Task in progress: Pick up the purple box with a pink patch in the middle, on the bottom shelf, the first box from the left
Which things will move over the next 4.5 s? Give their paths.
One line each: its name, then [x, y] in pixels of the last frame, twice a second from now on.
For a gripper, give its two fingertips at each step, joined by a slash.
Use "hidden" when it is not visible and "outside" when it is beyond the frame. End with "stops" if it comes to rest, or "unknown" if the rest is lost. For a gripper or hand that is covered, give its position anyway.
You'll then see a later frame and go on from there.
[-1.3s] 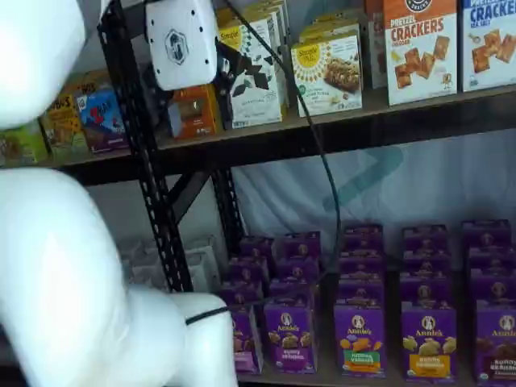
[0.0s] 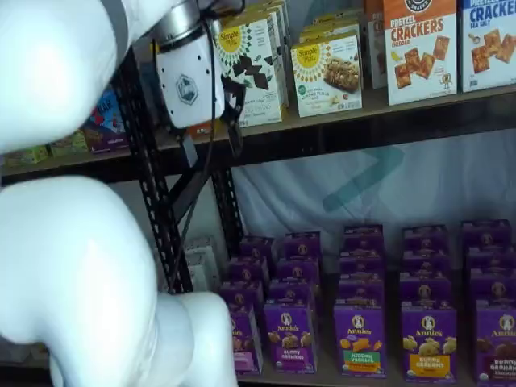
gripper: [193, 160]/[235, 150] [200, 196]/[240, 188] [211, 222]/[248, 214] [216, 246]/[253, 240] [220, 270]/[256, 266] [224, 287]/[257, 283] [219, 300]/[252, 299] [223, 310]/[254, 308] [227, 311]/[256, 308] [226, 313]/[255, 313]

